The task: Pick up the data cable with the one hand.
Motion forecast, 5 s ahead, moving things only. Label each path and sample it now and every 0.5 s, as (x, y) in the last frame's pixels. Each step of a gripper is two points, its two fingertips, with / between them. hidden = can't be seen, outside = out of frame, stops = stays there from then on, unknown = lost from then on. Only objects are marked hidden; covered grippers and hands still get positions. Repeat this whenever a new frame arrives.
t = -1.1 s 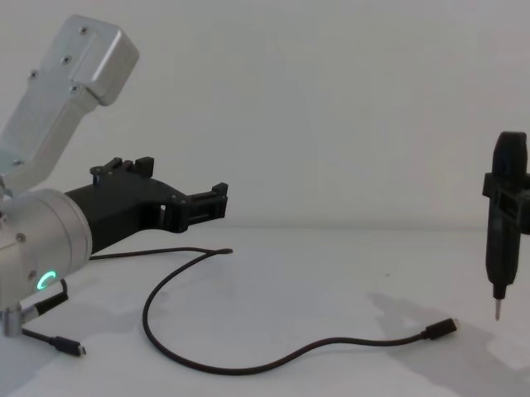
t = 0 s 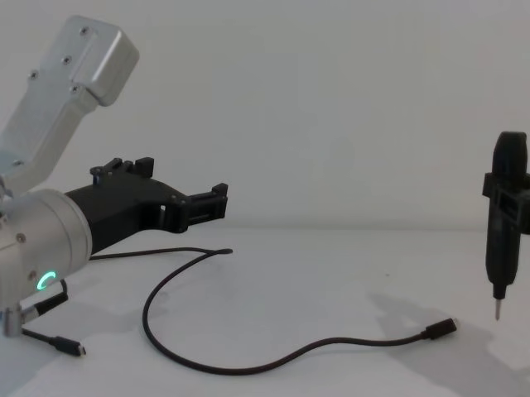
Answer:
left gripper: (222, 192)/(147, 165) (239, 193)/(166, 165) (274, 202)/(210, 166) (295, 229)/(243, 188) (292, 263)/(250, 221) (306, 279)/(264, 237) (318, 301)/(275, 257) (329, 324)/(284, 277) (336, 339)/(290, 291) (338, 348)/(293, 298) (332, 343)/(301, 309)

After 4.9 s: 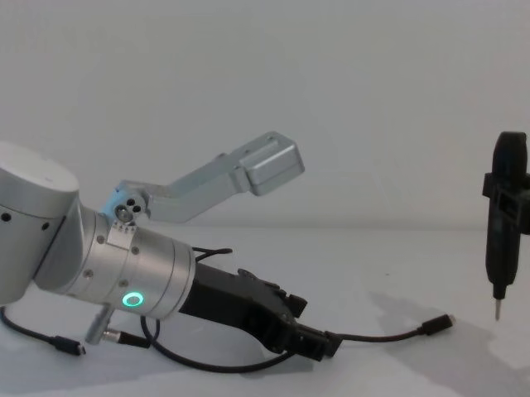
black data cable: (197, 311) (190, 307) (186, 304) (193, 286) (207, 263) (221, 242) (224, 237) stops
black test pen: (505, 217) (505, 217) (505, 217) (502, 170) (506, 116) (512, 64) (519, 35) (516, 32) (515, 36) (513, 40) (512, 44)
left gripper: (335, 345)/(299, 307) (322, 333)/(307, 316) (315, 329)/(311, 321) (326, 290)/(322, 281) (339, 247)/(336, 237) (350, 211)/(348, 198) (353, 201)/(350, 189) stops
right gripper: (489, 185)/(510, 182) (489, 185)/(510, 182) (489, 185)/(510, 182) (488, 140)/(509, 139) (493, 82)/(514, 83) (500, 28)/(521, 31) (509, 1)/(528, 3) (506, 0)/(526, 1) (504, 1)/(525, 3) (501, 2)/(523, 6) (500, 3)/(521, 8)

